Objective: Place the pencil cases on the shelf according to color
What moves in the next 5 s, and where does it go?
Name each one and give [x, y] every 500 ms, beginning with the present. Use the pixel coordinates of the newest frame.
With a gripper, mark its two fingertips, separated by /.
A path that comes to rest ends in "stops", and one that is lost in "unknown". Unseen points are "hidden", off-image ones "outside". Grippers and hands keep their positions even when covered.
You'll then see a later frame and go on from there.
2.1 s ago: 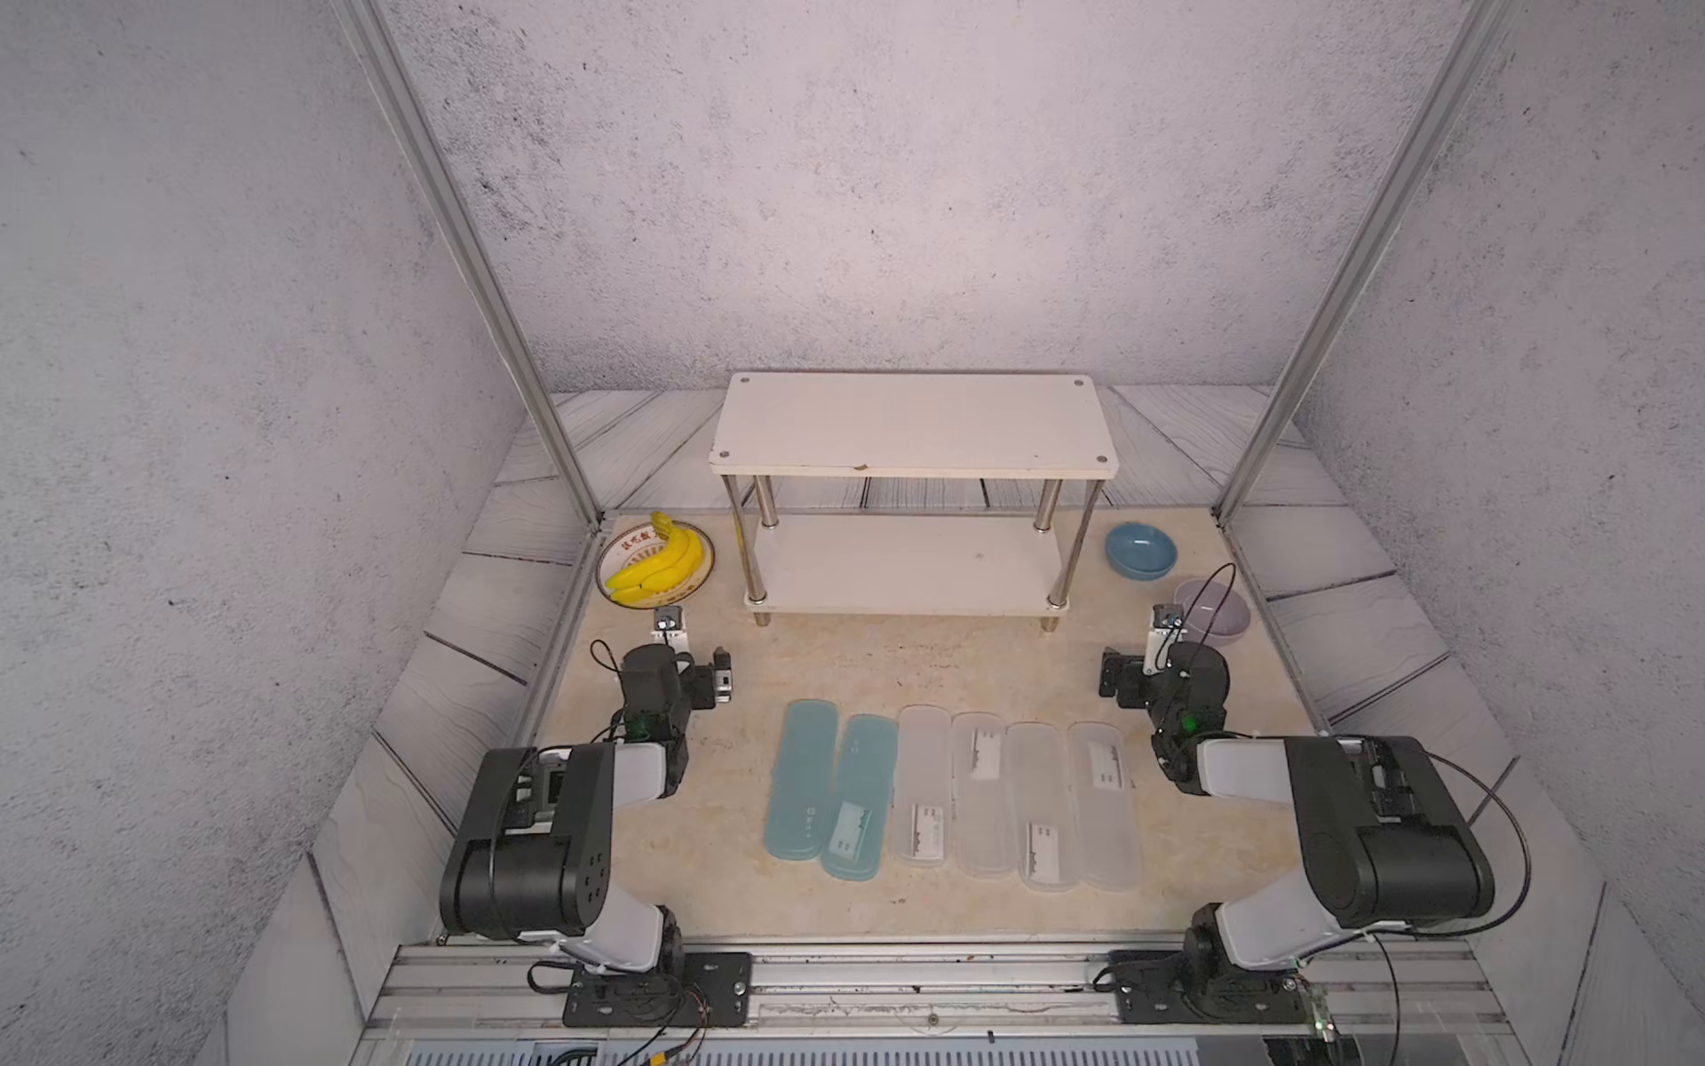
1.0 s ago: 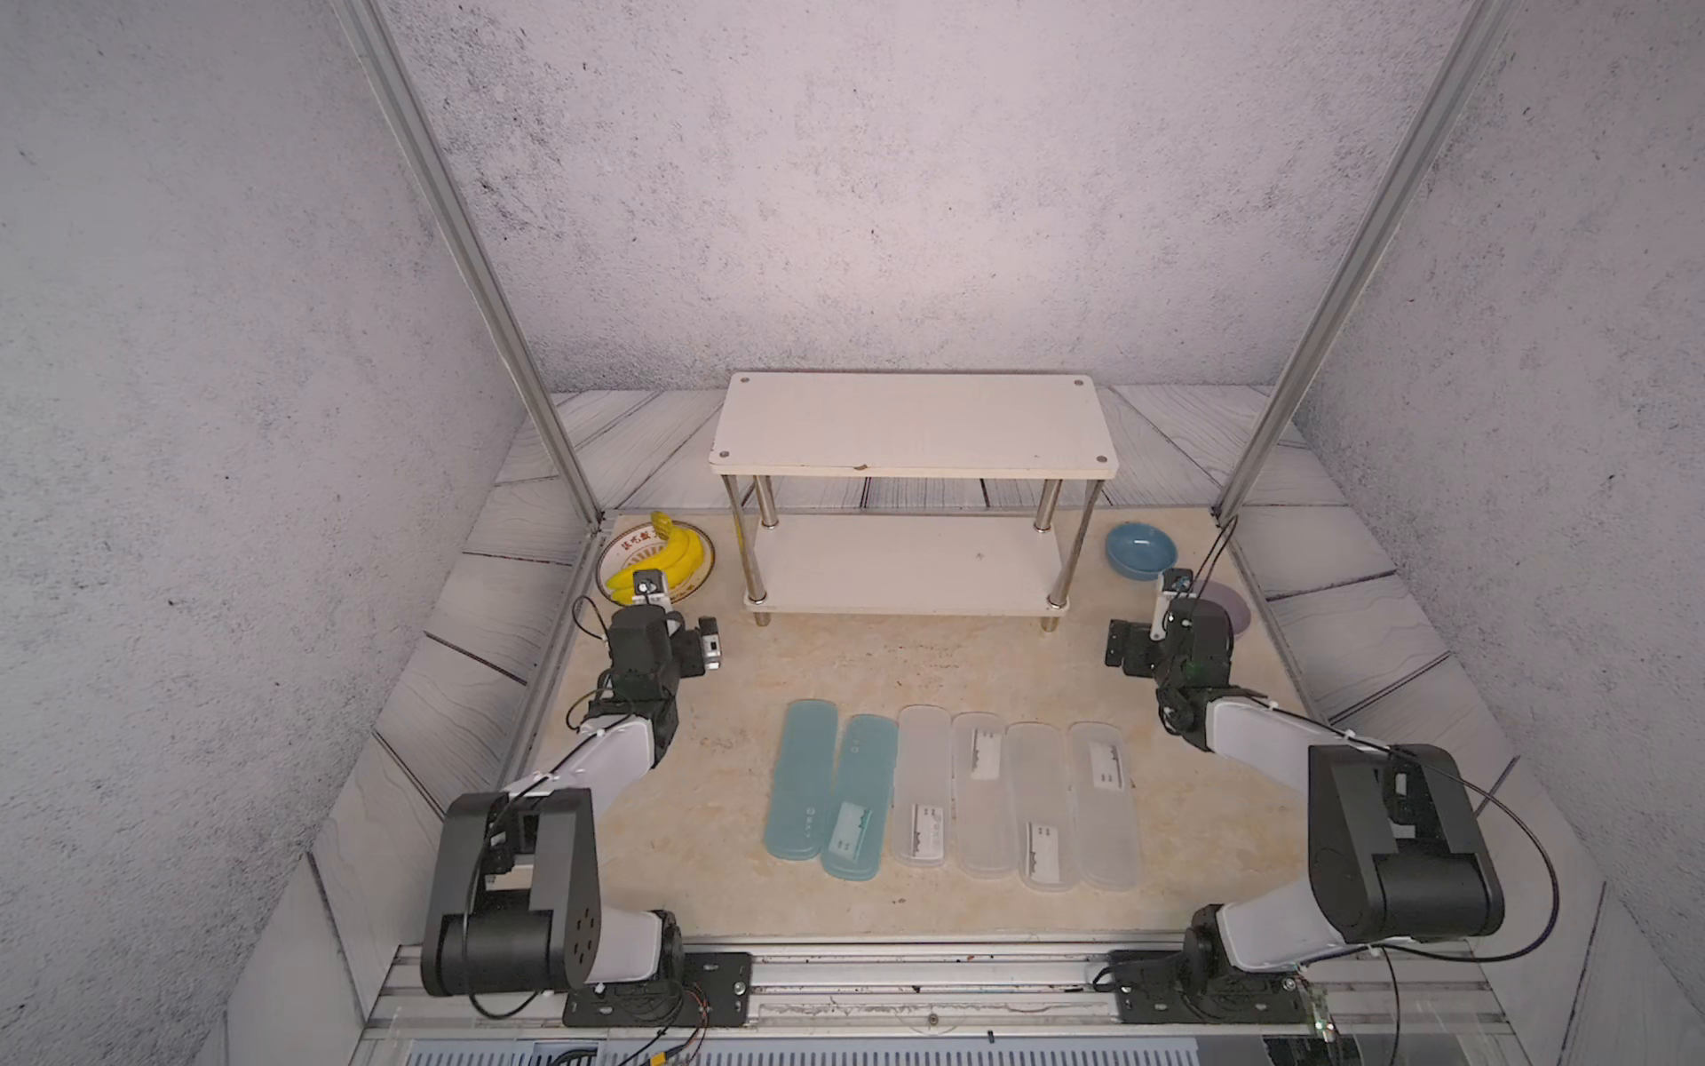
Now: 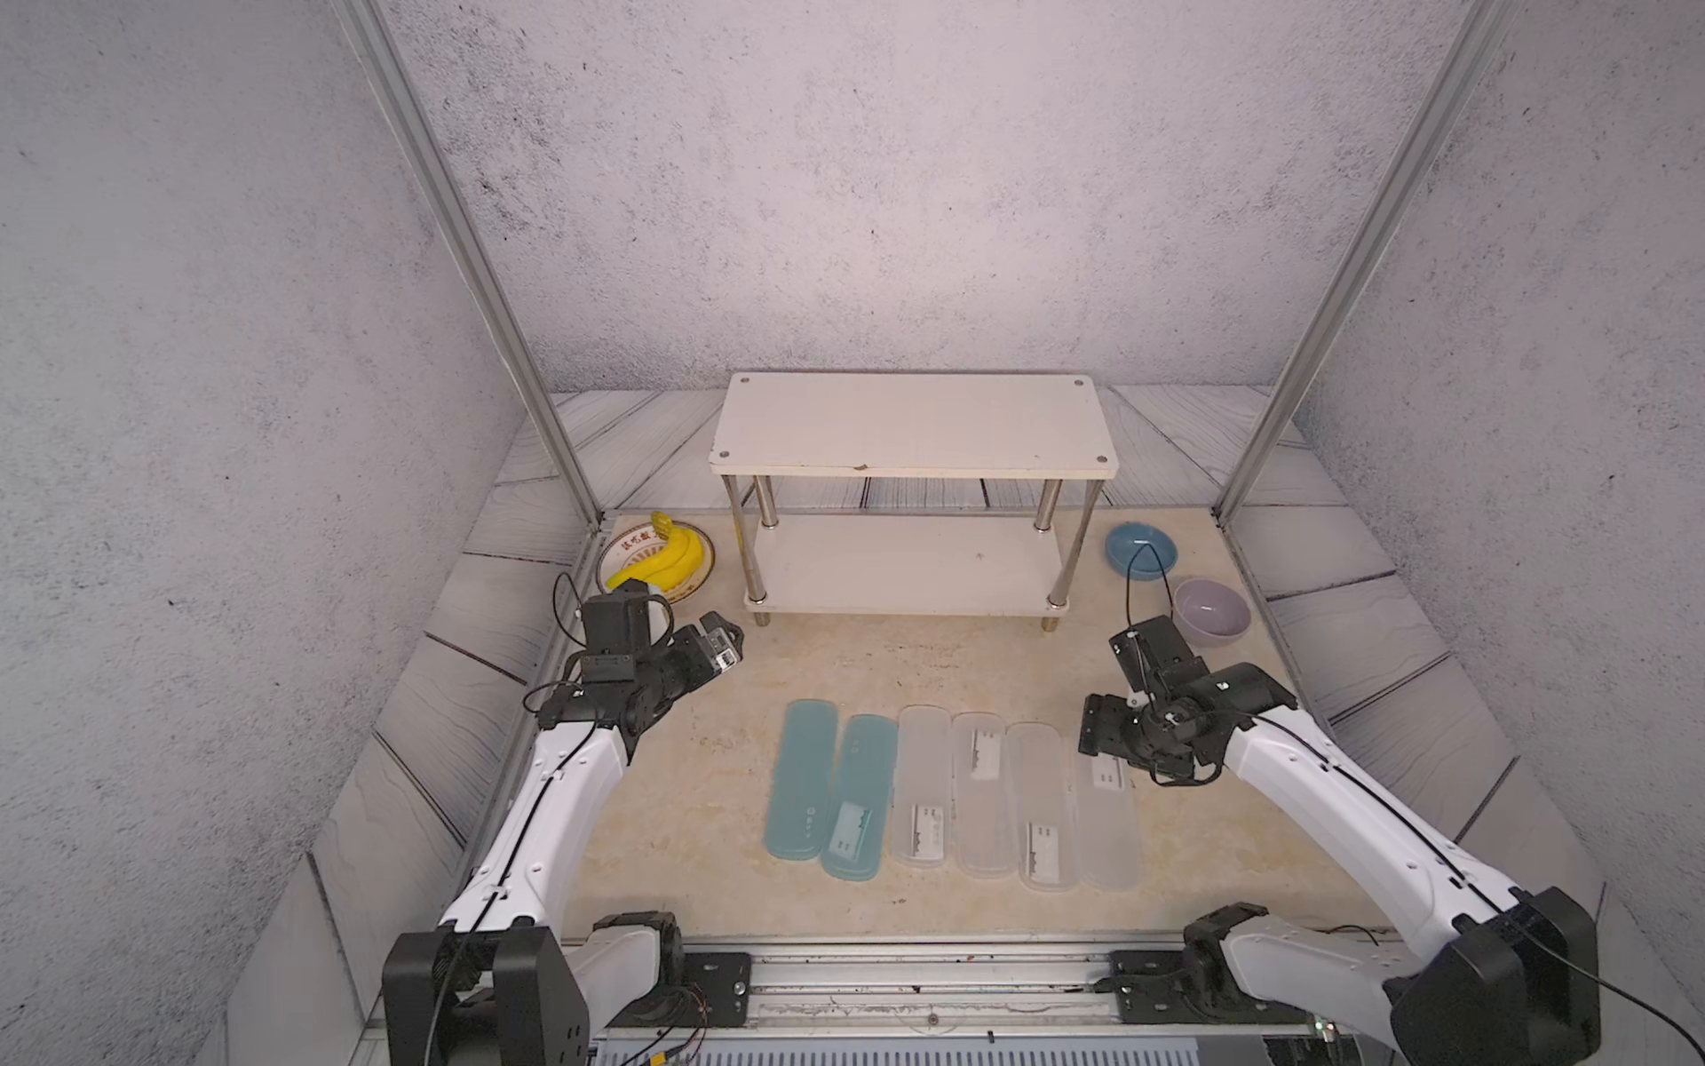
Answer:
clear plastic pencil case: [1103, 805] [1103, 805] [1103, 805] [1104, 803] [1106, 800] [1109, 797] [1111, 797] [1111, 797] [1111, 797] [1111, 786] [1106, 707]
robot's right gripper: [1082, 739]/[1143, 756] [1086, 805]/[1147, 826] [1072, 806]/[1132, 822] [1077, 757]/[1131, 771] [1093, 736]/[1155, 752] [1094, 815]/[1154, 837] [1081, 824]/[1144, 846] [1085, 823]/[1149, 843] [1081, 825]/[1147, 844] [1085, 822]/[1146, 839] [1074, 743]/[1134, 757]

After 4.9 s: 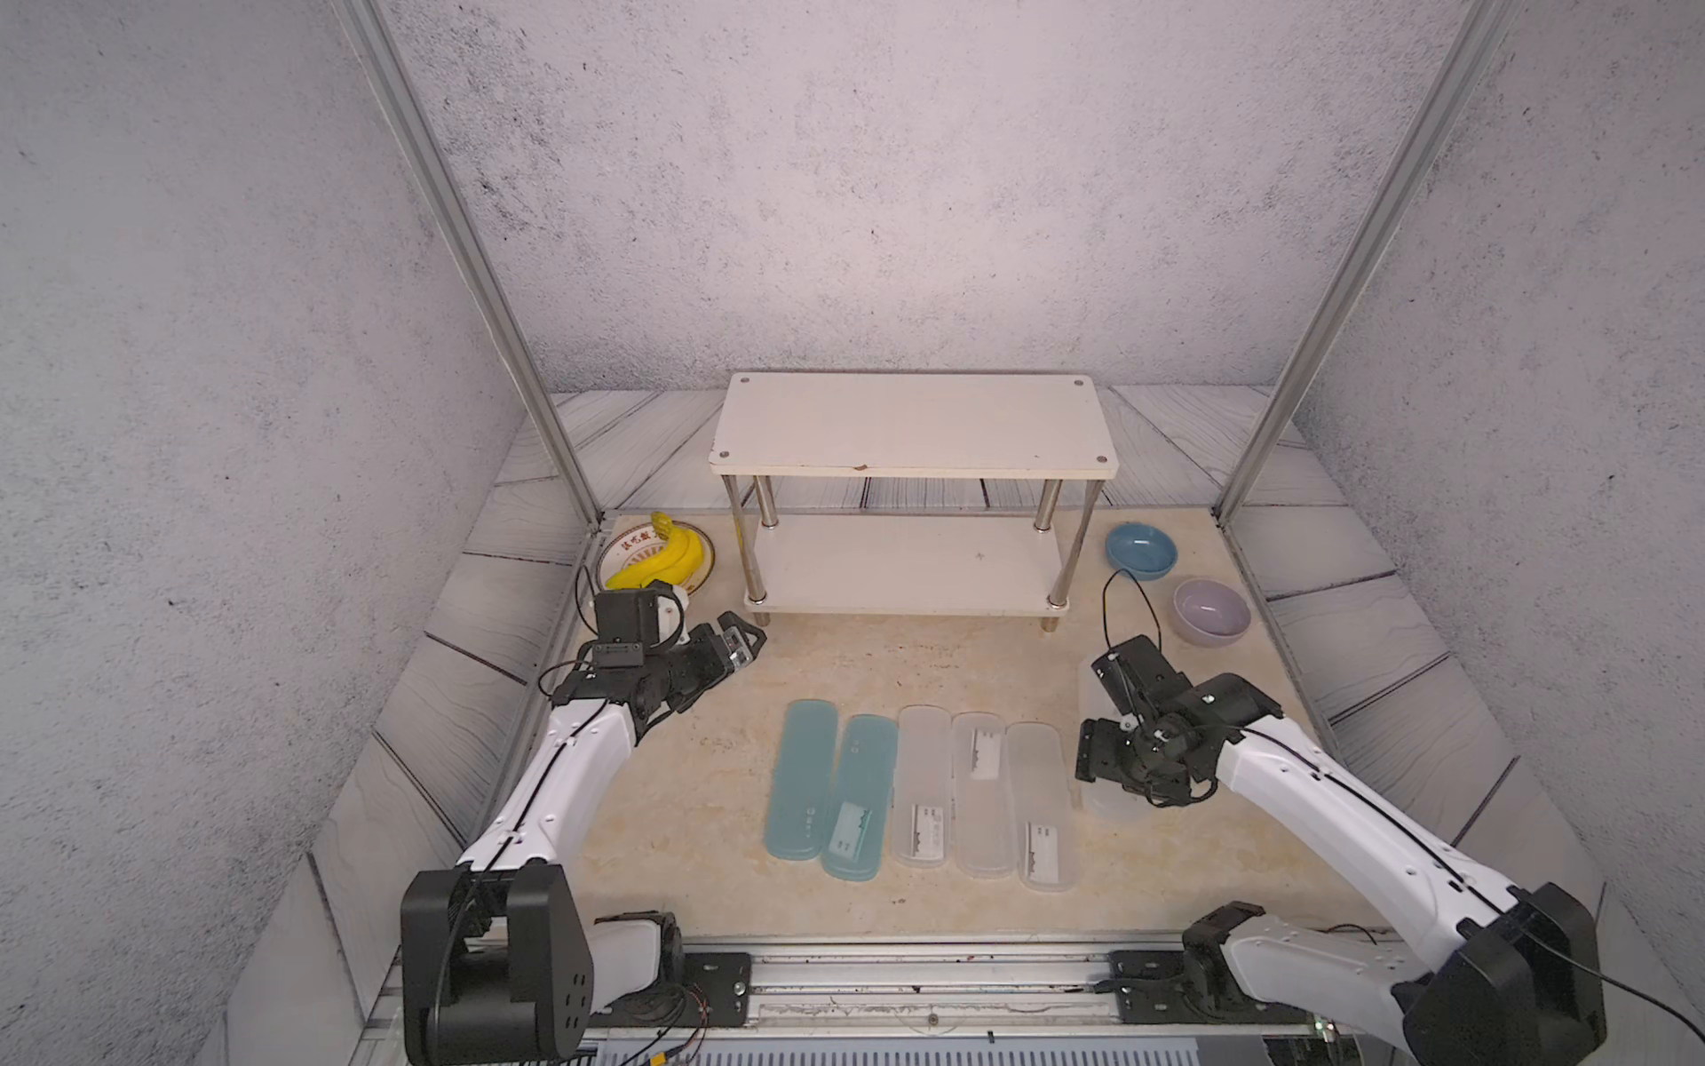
clear plastic pencil case: [1111, 741] [1087, 573] [1074, 438] [1063, 413] [1052, 416] stops
robot's left gripper: [717, 670]/[763, 635] [710, 620]/[757, 589] [707, 589]/[755, 559] [715, 627]/[762, 596] [715, 633]/[763, 603] [715, 634]/[763, 603] [714, 638]/[763, 607] [713, 642]/[761, 611] [709, 647]/[760, 618] [706, 666]/[759, 639] [713, 676]/[766, 650]
robot's right gripper: [1082, 768]/[1143, 784] [1061, 617]/[1120, 624] [1041, 478]/[1099, 478] [1050, 418]/[1109, 417] [1031, 425]/[1087, 424] [1026, 430]/[1091, 429] [1051, 376]/[1077, 378] [1046, 429]/[1048, 429] [1049, 388]/[1104, 391] [1096, 598]/[1155, 606] [1046, 818]/[1098, 826]

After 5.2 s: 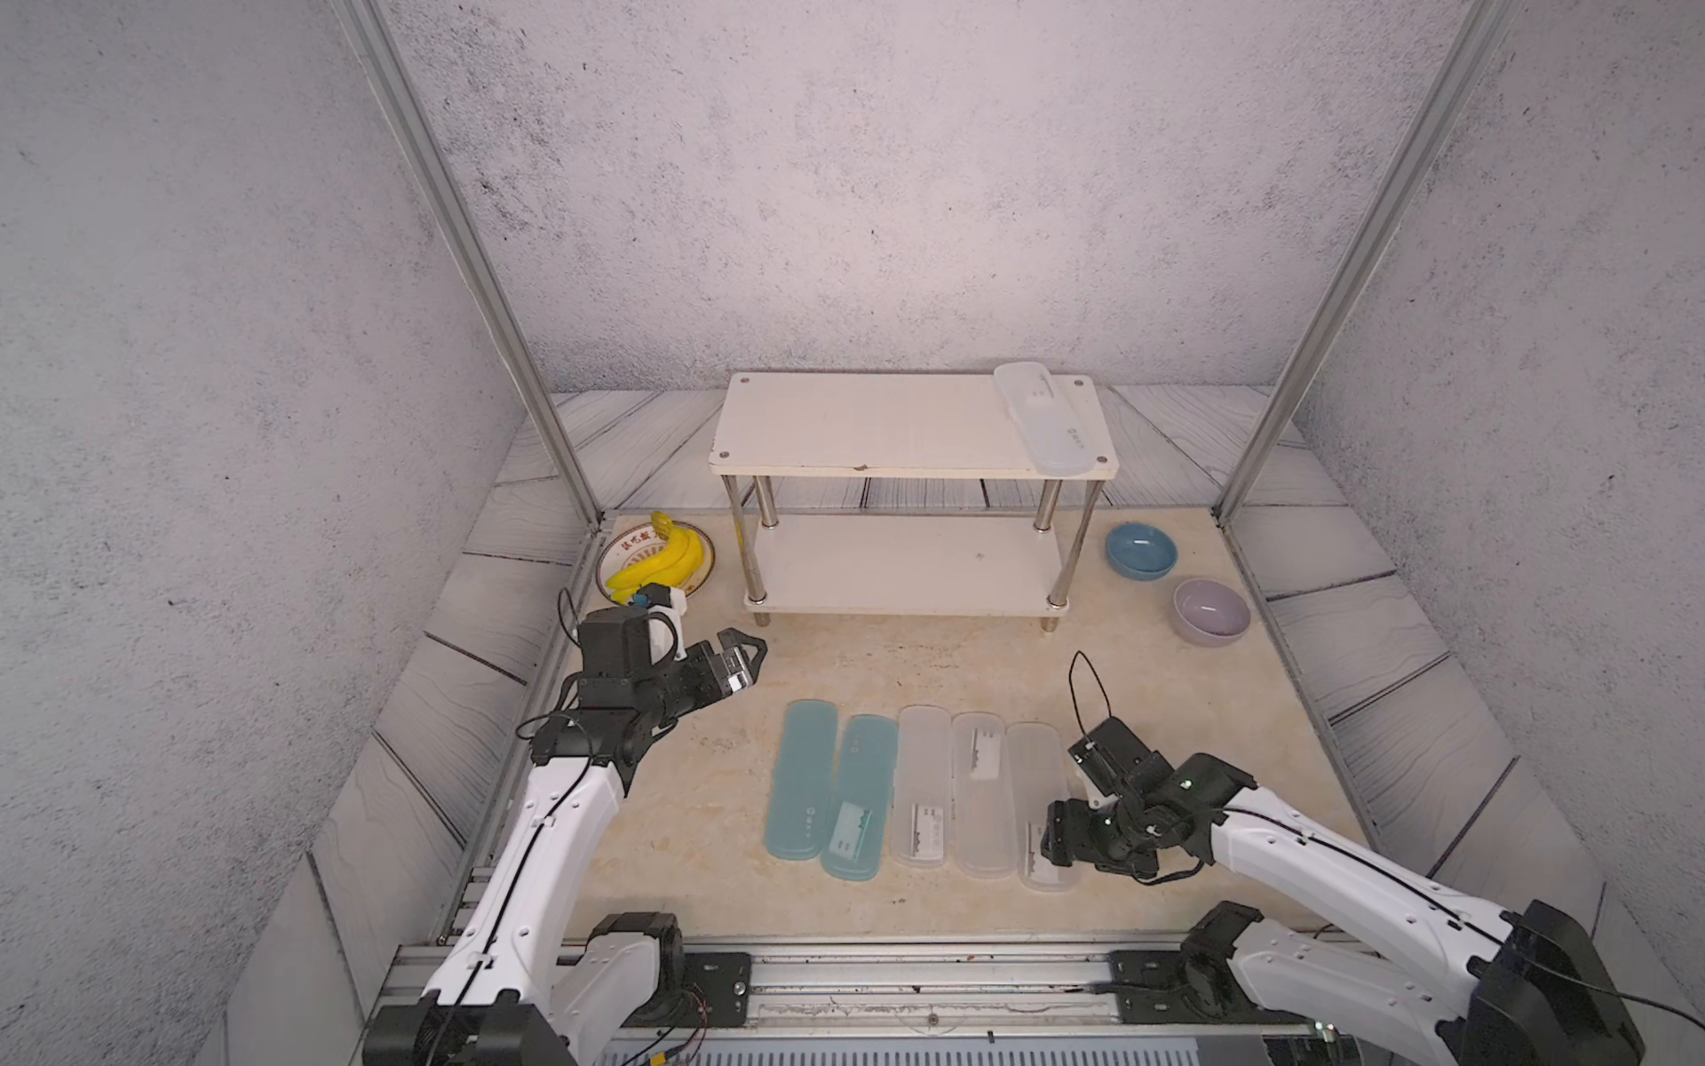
clear plastic pencil case: [1042, 805] [1042, 805] [1042, 805] [1042, 805] [1042, 805] [1063, 794] [1063, 794] [1063, 794] [1061, 774] [1052, 676] [1043, 577]
robot's right gripper: [1043, 850]/[1097, 859] [1013, 833]/[1081, 841] [1044, 830]/[1118, 835] [1016, 814]/[1084, 820] [1017, 822]/[1086, 826] [1044, 808]/[1115, 815] [1047, 834]/[1117, 852] [1038, 835]/[1109, 849] [1036, 845]/[1107, 853] [1045, 845]/[1103, 851] [1020, 734]/[1080, 733]

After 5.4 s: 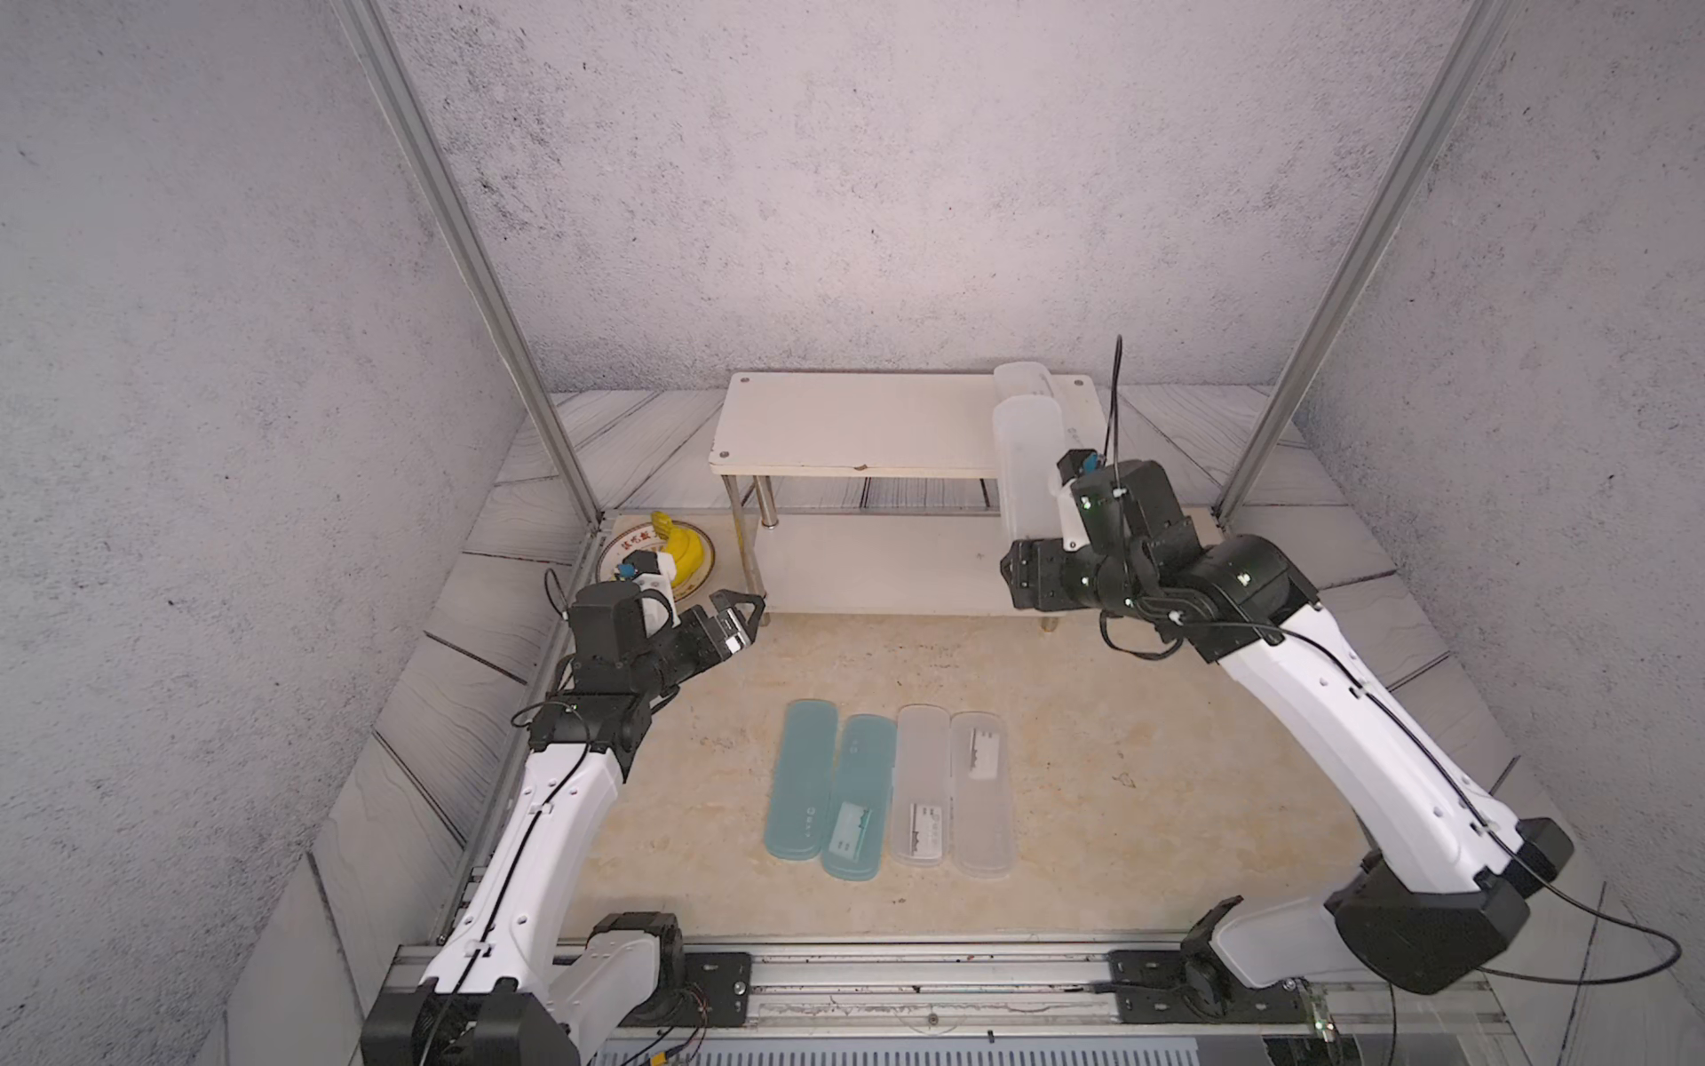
clear plastic pencil case: [1036, 498] [1015, 440] [993, 382] [992, 374] [994, 388] [980, 437] stops
robot's right gripper: [1005, 567]/[1066, 562] [974, 452]/[1030, 450] [952, 430]/[1007, 427] [957, 432]/[1012, 431] [962, 442]/[1018, 441] [957, 435]/[1021, 435] [962, 385]/[1008, 383] [999, 443]/[1000, 443] [994, 519]/[995, 518] [980, 499]/[981, 498] [974, 505]/[985, 503]

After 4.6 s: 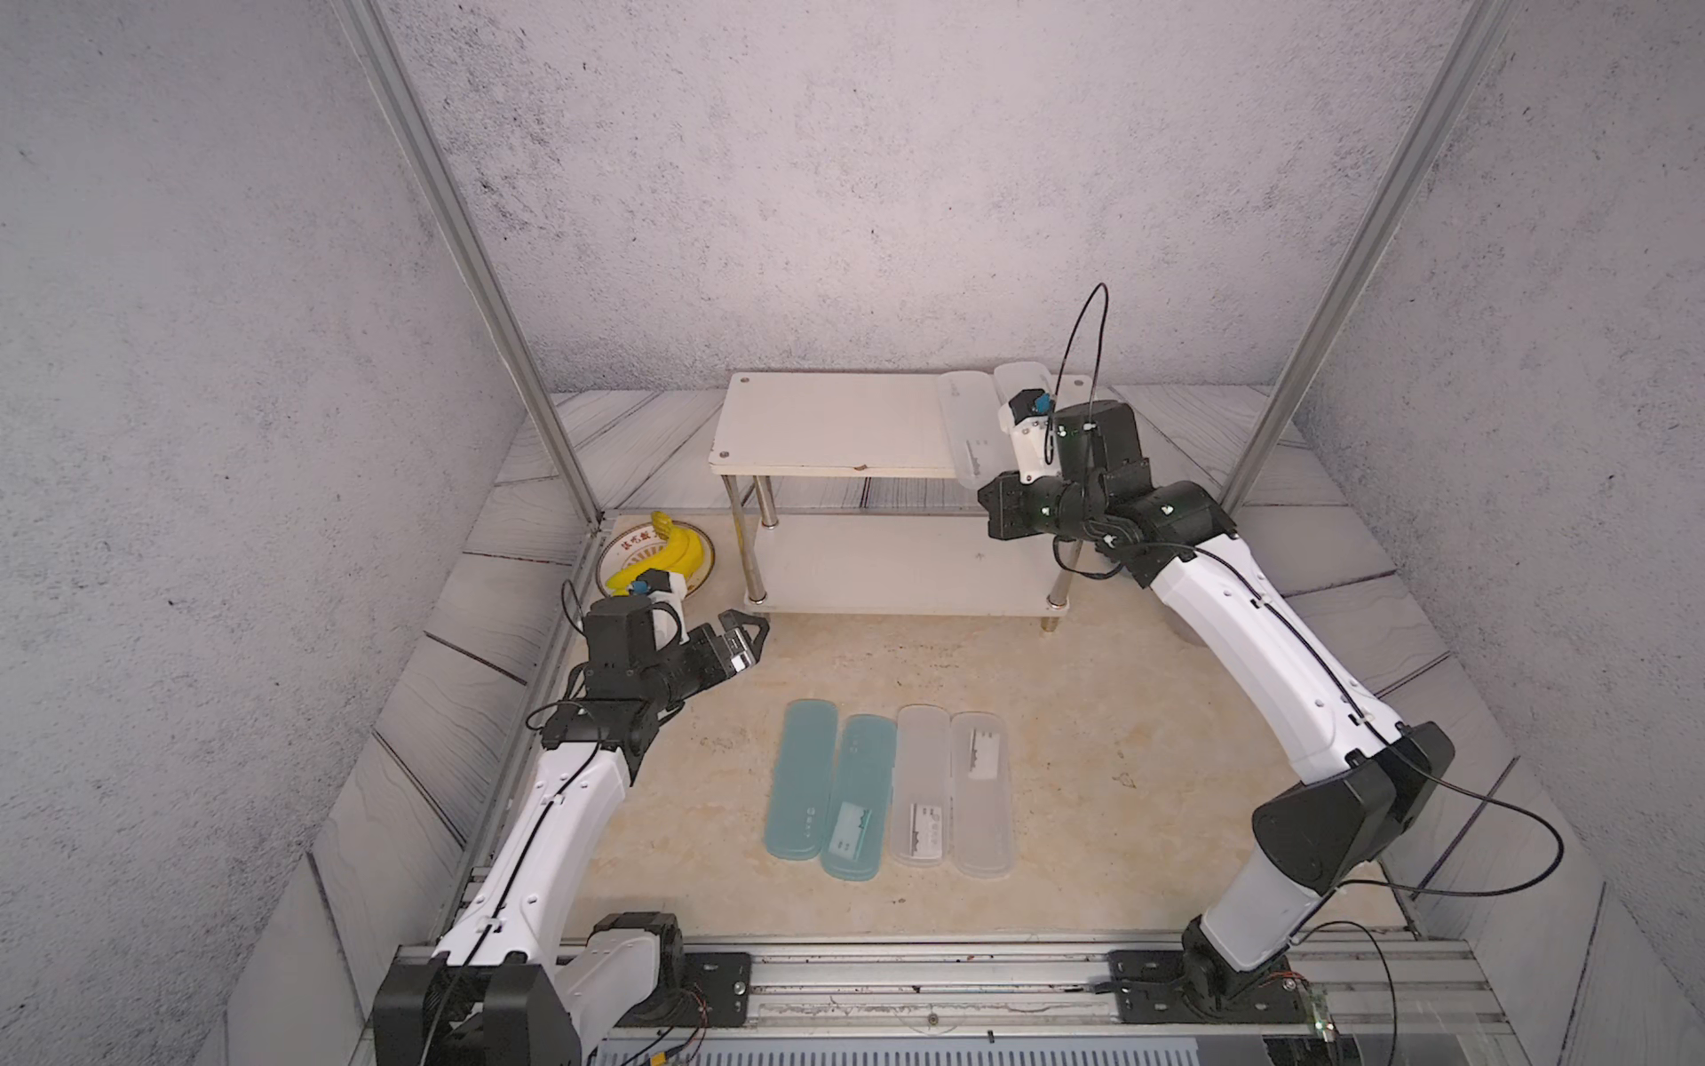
clear plastic pencil case: [980, 794] [980, 794] [980, 794] [980, 794] [982, 793] [992, 784] [1004, 773] [1002, 773] [1002, 773] [1002, 773] [996, 727]
robot's left gripper: [717, 651]/[766, 624] [717, 651]/[766, 624] [715, 650]/[765, 624] [759, 683]/[814, 663] [770, 709]/[825, 686] [772, 695]/[826, 673] [770, 694]/[825, 672] [765, 694]/[822, 675] stops
robot's right gripper: [978, 496]/[980, 496] [975, 516]/[993, 514] [994, 674]/[1040, 670] [970, 808]/[1023, 805] [957, 833]/[1015, 823] [979, 817]/[1039, 812] [999, 821]/[1062, 821] [986, 830]/[1054, 825] [982, 836]/[1049, 828] [989, 835]/[1044, 829] [999, 824]/[1054, 816]

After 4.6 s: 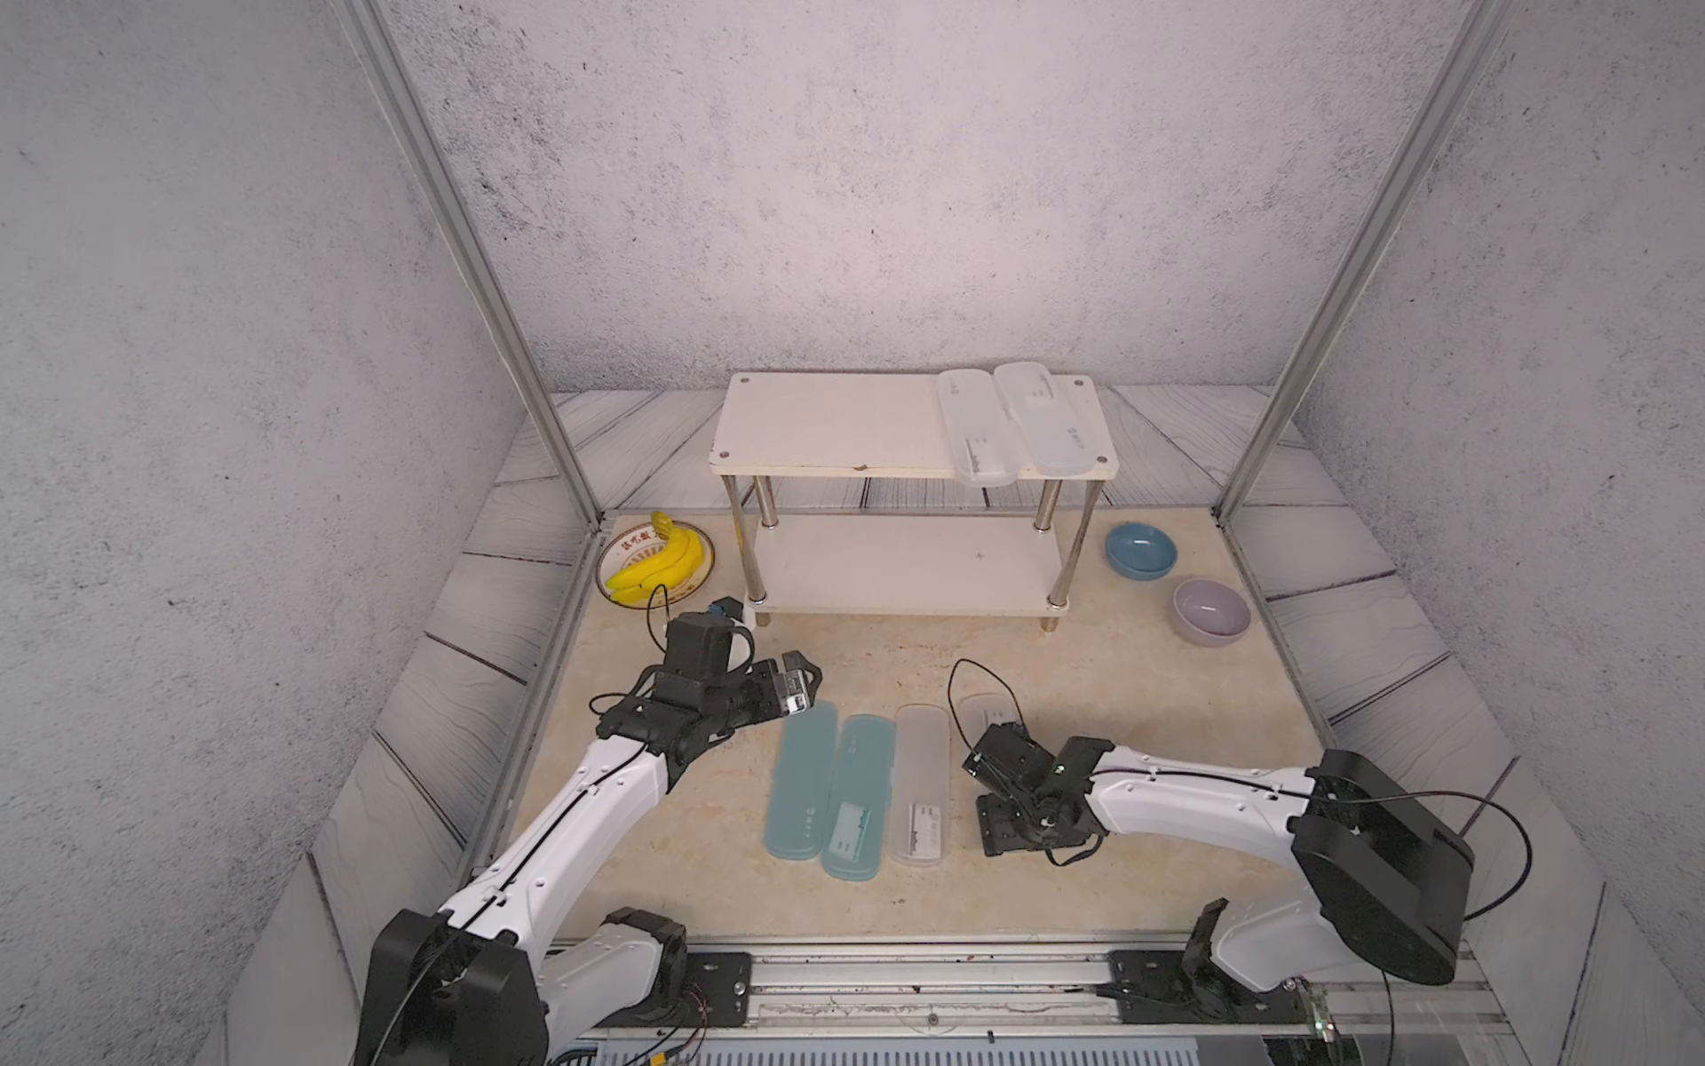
clear plastic pencil case: [1002, 773] [994, 716] [970, 599] [944, 451] [925, 384] [915, 373] [912, 375] [904, 404] [902, 426] stops
robot's left gripper: [762, 692]/[819, 675] [753, 686]/[812, 671] [740, 647]/[803, 635] [728, 615]/[793, 603] [740, 600]/[802, 590] [749, 566]/[808, 551] [750, 565]/[807, 550] [749, 566]/[806, 552] [749, 573]/[806, 559] [745, 569]/[801, 552] [750, 454]/[806, 432]
robot's right gripper: [990, 834]/[1043, 829] [996, 807]/[1051, 798] [972, 694]/[1028, 673] [922, 511]/[981, 499] [906, 453]/[962, 445] [889, 444]/[944, 437] [889, 442]/[945, 437] [886, 442]/[945, 437] [874, 447]/[944, 440] [879, 405]/[938, 398] [1011, 409]/[1017, 409]

